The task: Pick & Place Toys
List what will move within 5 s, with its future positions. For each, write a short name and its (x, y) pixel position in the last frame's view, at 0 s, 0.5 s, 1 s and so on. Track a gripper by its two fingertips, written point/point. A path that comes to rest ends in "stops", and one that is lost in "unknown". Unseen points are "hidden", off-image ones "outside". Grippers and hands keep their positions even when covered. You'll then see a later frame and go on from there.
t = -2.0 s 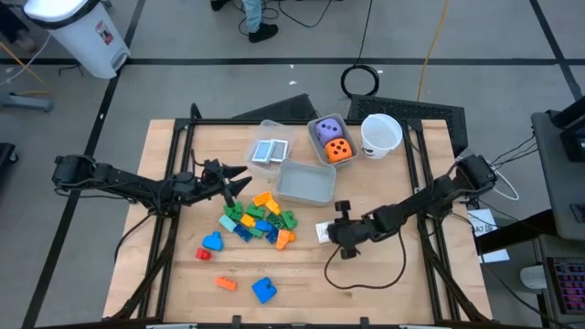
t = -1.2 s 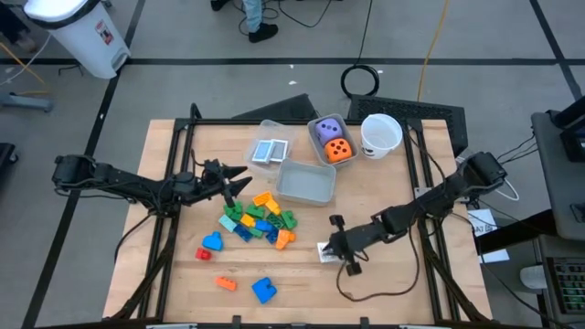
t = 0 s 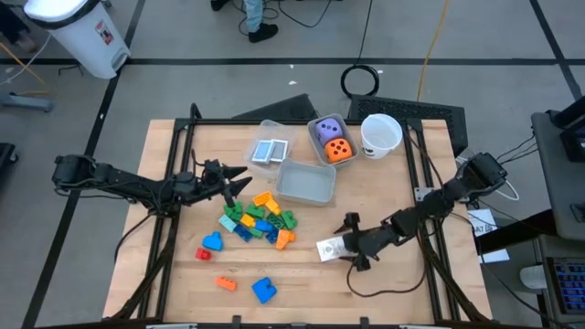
white card box: (332, 249) (332, 249) (332, 249) (329, 241) (324, 219) (326, 200) (329, 201) (328, 206) (309, 182) (290, 158) (271, 133)
robot's left gripper: (248, 169)/(252, 178) (248, 168)/(252, 178) (248, 168)/(252, 178) (248, 169)/(252, 176) (271, 184)/(272, 197) (311, 197)/(314, 213) (314, 193)/(318, 208) (314, 190)/(318, 205) (316, 200)/(318, 211) (310, 193)/(310, 197) (266, 140)/(269, 143)
robot's right gripper: (338, 258)/(334, 235) (339, 255)/(334, 232) (337, 259)/(331, 238) (336, 256)/(331, 240) (321, 218)/(323, 204) (325, 207)/(329, 195) (327, 208)/(332, 196) (327, 213)/(332, 201) (323, 214)/(328, 200) (320, 217)/(327, 197) (320, 212)/(328, 193)

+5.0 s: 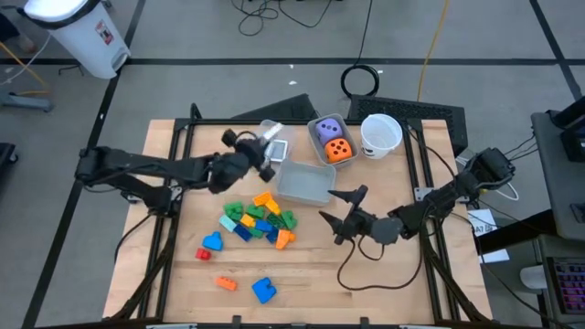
white card box: (271, 133) (269, 141) (271, 147) stops
robot's left gripper: (266, 140)/(269, 143) (268, 133)/(271, 136) (265, 129)/(277, 143) (249, 161)/(259, 179) (204, 228)/(216, 238) (189, 247)/(204, 254) (191, 248)/(206, 254) (191, 251)/(207, 256) (197, 252)/(202, 254) (194, 238)/(194, 238) (182, 232)/(198, 234)

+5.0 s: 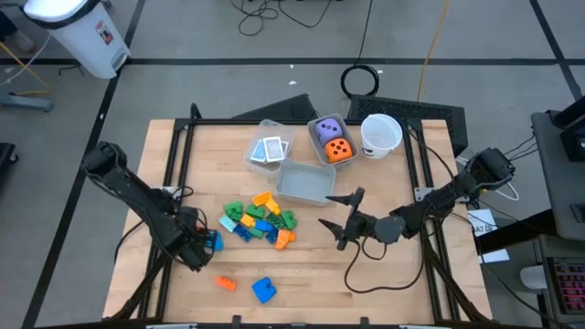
red toy block: hidden (198, 224) (204, 221) (230, 216) (272, 210) (300, 207) (305, 207) (306, 204) (308, 193) (309, 182) (308, 182)
robot's left gripper: (182, 232)/(198, 234) (188, 231)/(204, 232) (194, 225)/(203, 225) (233, 215)/(241, 220) (278, 200)/(283, 210) (308, 204)/(310, 215) (310, 204)/(311, 215) (310, 206)/(311, 218) (304, 192)/(306, 212) (291, 182)/(297, 202) (288, 184)/(294, 203)
robot's right gripper: (319, 219)/(326, 199) (319, 219)/(326, 199) (319, 219)/(326, 198) (318, 223)/(323, 202) (313, 231)/(315, 209) (304, 222)/(305, 200) (299, 224)/(298, 204) (298, 221)/(297, 212) (297, 221)/(297, 212) (304, 188)/(307, 181) (304, 194)/(308, 179)

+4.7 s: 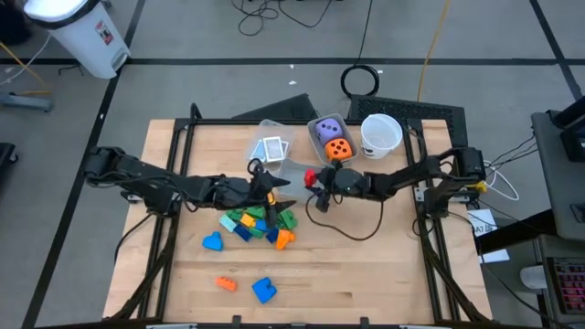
red toy block: (310, 177) (308, 186) stops
green toy block: (234, 211) (234, 211) (234, 211) hidden hidden hidden (250, 193) (263, 199) (280, 208) (287, 211) (287, 210)
robot's left gripper: (291, 183)/(297, 201) (270, 185)/(277, 201) (234, 192)/(242, 205) (229, 198)/(236, 211) (230, 196)/(236, 209) (234, 195)/(240, 204) (242, 190)/(247, 197) (281, 195)/(281, 199) (281, 195)/(283, 200) (282, 195)/(286, 206) (282, 195)/(286, 206)
robot's right gripper: (305, 187)/(309, 178) (303, 200)/(307, 182) (304, 206)/(307, 187) (304, 207)/(307, 189) (304, 207)/(307, 189) (304, 207)/(307, 189) (304, 207)/(307, 189) (303, 216)/(303, 197) (304, 232)/(304, 213) (298, 238)/(300, 220) (301, 231)/(303, 221)

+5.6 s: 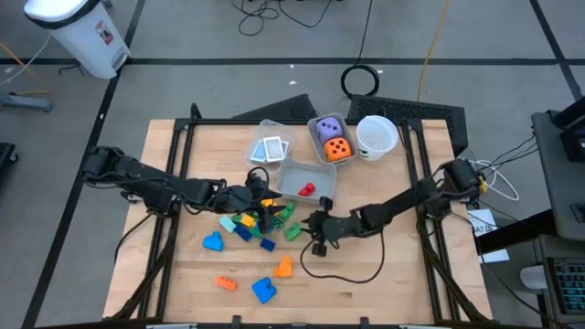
green toy block: (292, 231) (292, 231) (292, 231) (294, 231) (294, 232) (299, 223) (309, 207) (319, 192) (323, 185) stops
robot's left gripper: (282, 195)/(286, 206) (282, 195)/(286, 206) (282, 195)/(286, 206) (282, 195)/(286, 206) (282, 195)/(286, 206) (282, 195)/(286, 206) (282, 195)/(286, 206) (283, 199)/(287, 209) (288, 212)/(294, 222) (286, 209)/(293, 221) (285, 218)/(290, 232)
robot's right gripper: (300, 228)/(301, 223) (301, 241)/(300, 236) (299, 230)/(297, 220) (296, 226)/(296, 223) (295, 228)/(295, 228) (301, 195)/(301, 195) (313, 188)/(315, 180) (315, 202)/(319, 185) (322, 216)/(323, 200) stops

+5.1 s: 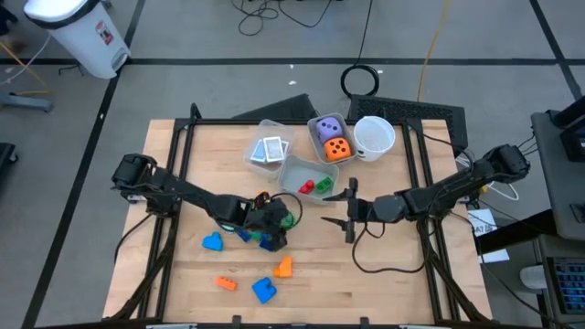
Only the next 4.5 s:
green toy block: (286, 219) (285, 218) (285, 216) (287, 206) (290, 190) (292, 177) stops
robot's left gripper: (285, 215)/(291, 228) (284, 213)/(290, 226) (284, 215)/(290, 227) (290, 212)/(293, 219) (295, 178)/(300, 185) (298, 168)/(305, 177) (279, 176)/(286, 187) (231, 213)/(237, 225) (212, 240)/(216, 255) (203, 243)/(208, 257)

